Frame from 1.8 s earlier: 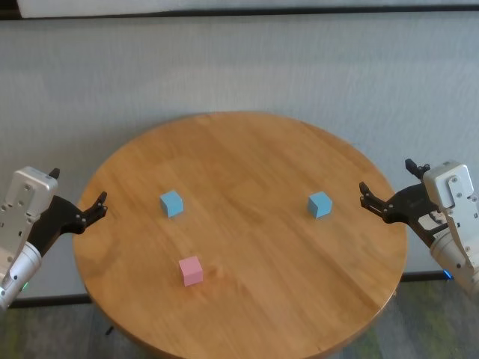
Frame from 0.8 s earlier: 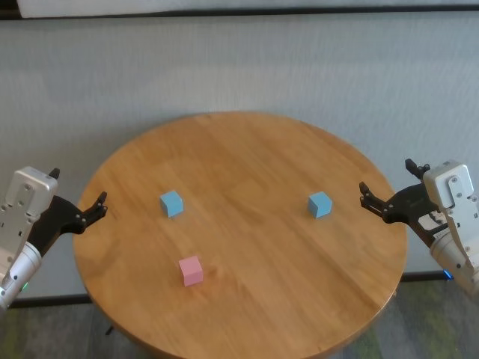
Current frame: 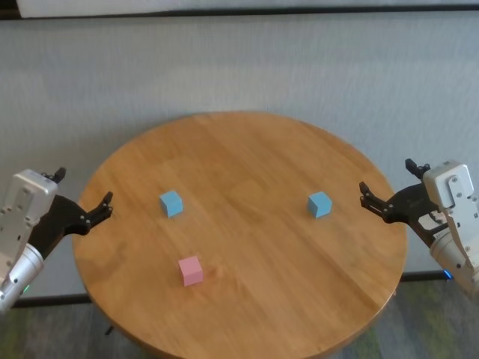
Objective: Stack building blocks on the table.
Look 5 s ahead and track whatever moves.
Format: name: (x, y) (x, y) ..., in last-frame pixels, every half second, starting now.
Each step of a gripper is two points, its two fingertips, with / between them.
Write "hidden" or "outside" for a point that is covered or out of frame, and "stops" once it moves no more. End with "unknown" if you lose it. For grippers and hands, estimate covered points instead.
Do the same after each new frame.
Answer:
robot's left gripper: (60, 168)/(104, 191) (89, 169)/(131, 197) (133, 192)/(169, 226) (155, 215)/(185, 251) (173, 237)/(198, 274) (176, 243)/(199, 280) (178, 238)/(201, 274) (185, 243)/(207, 278) (190, 243)/(211, 279) (189, 243)/(210, 277) (184, 246)/(205, 280)

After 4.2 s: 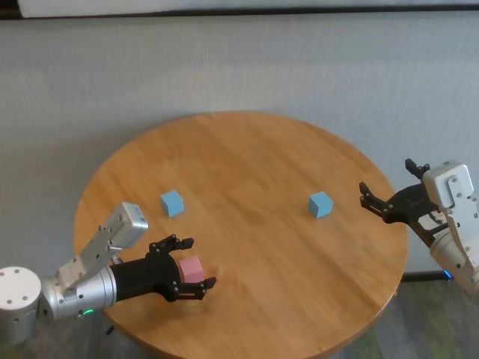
pink cube: (191, 271) (191, 271) (191, 271) (191, 271) (191, 269) (190, 256) (201, 230) (213, 204) (220, 217) (231, 219) (237, 225)
robot's left gripper: (190, 243)/(211, 278) (187, 244)/(208, 278) (184, 247)/(205, 280) (186, 247)/(205, 277) (189, 251)/(202, 272) (191, 234)/(201, 248) (199, 197)/(210, 210) (210, 194)/(220, 206) (219, 204)/(229, 216) (229, 208)/(239, 220) (236, 214)/(246, 226)

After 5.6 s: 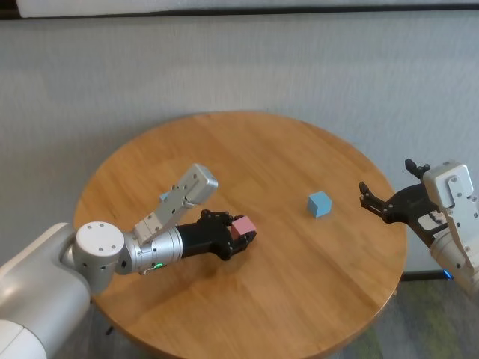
robot's left gripper: (242, 219)/(252, 231) (238, 212)/(252, 230) (215, 191)/(237, 217) (174, 186)/(202, 216) (134, 191)/(165, 223) (127, 192)/(159, 224) (130, 192)/(162, 223) stops
robot's right gripper: (360, 187)/(401, 166) (360, 187)/(401, 166) (360, 187)/(401, 166) (360, 187)/(401, 166) (360, 187)/(401, 166) (348, 195)/(389, 176) (328, 206)/(368, 190) (317, 211)/(354, 196) (306, 206)/(343, 192) (300, 199)/(337, 186) (300, 198)/(337, 186)

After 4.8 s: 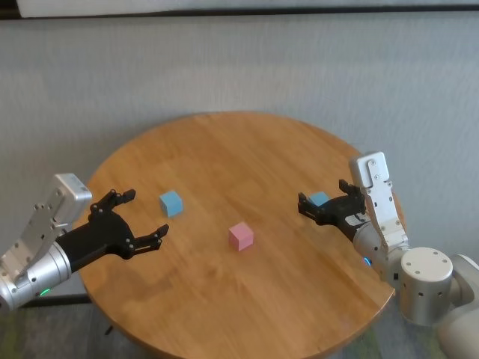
blue cube: (320, 205) (320, 205) (320, 205) (320, 205) (320, 205) (320, 205) (320, 205) (316, 204) (307, 203) (297, 202) (281, 208)
robot's right gripper: (299, 198)/(336, 185) (300, 200)/(337, 187) (299, 201)/(335, 188) (296, 202)/(332, 189) (293, 203)/(329, 190) (293, 203)/(328, 191) (299, 201)/(326, 191) (307, 198)/(323, 192) (306, 191)/(320, 186) (288, 190)/(302, 184) (265, 204)/(279, 197)

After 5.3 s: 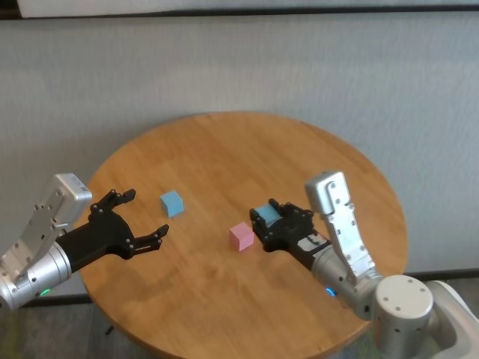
blue cube: (266, 218) (251, 218) (247, 216) (247, 218) (244, 221) stops
robot's right gripper: (251, 211)/(265, 204) (236, 215)/(249, 207) (231, 215)/(244, 206) (231, 216)/(244, 207) (228, 220)/(241, 211) (227, 223)/(240, 214) (227, 223)/(240, 214) (224, 222)/(241, 211) (221, 215)/(251, 197) (248, 184)/(286, 167) (306, 156)/(346, 144)

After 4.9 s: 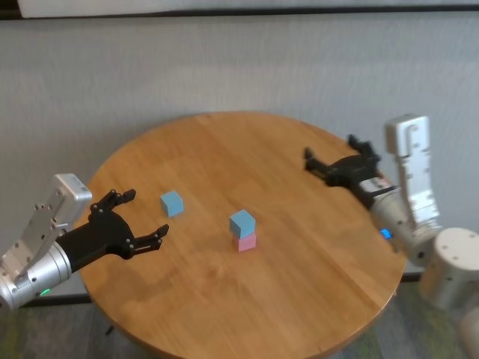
robot's left gripper: (132, 192)/(163, 223) (132, 192)/(163, 224) (122, 193)/(154, 224) (111, 193)/(142, 221) (116, 192)/(144, 220) (120, 184)/(147, 211) (113, 172)/(142, 195) (113, 173)/(142, 192) (122, 174)/(150, 194) (139, 176)/(165, 197) (149, 184)/(174, 205)
robot's right gripper: (296, 159)/(335, 146) (329, 154)/(369, 143) stops

